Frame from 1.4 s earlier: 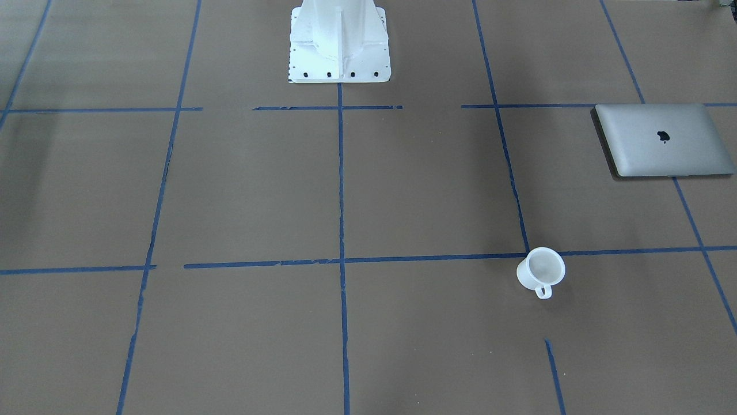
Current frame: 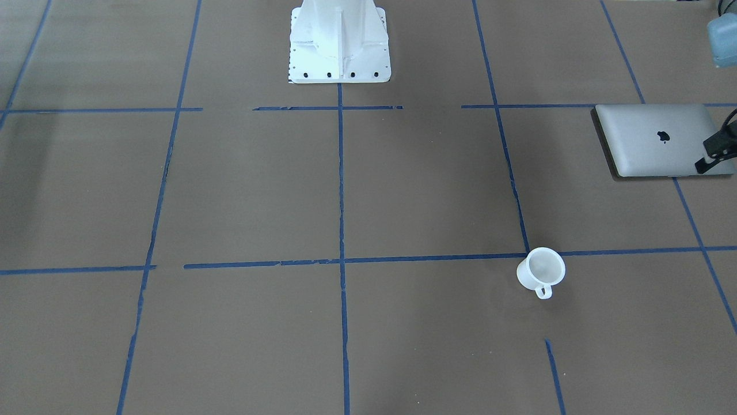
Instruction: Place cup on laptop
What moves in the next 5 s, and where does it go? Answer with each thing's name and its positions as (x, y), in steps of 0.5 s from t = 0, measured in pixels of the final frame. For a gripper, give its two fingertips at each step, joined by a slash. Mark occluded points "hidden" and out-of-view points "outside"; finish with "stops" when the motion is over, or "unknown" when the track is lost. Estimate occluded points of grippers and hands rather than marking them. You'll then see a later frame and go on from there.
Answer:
white cup: (541, 271) (541, 271) (541, 271) (545, 269) (552, 265) (560, 262) (590, 229) (629, 185) (669, 141) (682, 127) (681, 129)
robot's left gripper: outside/(692, 175) (643, 252)/(599, 250) (589, 283)/(548, 287) (562, 290)/(522, 294) (548, 294)/(528, 296) (553, 298)/(546, 298) (605, 241)/(598, 241) (662, 167)/(656, 167) (677, 151)/(671, 151) (686, 152)/(680, 152) (679, 151)/(673, 151)

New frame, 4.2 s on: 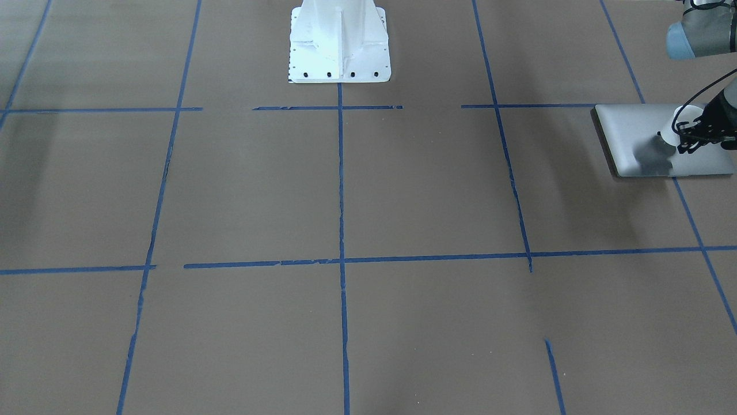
robot's left gripper: (684, 151)/(678, 151) (683, 152)/(677, 152) (679, 151)/(673, 151) (678, 156)/(672, 156) (678, 155)/(664, 155) (682, 154)/(654, 150) (715, 153)/(679, 148) outside outside outside outside

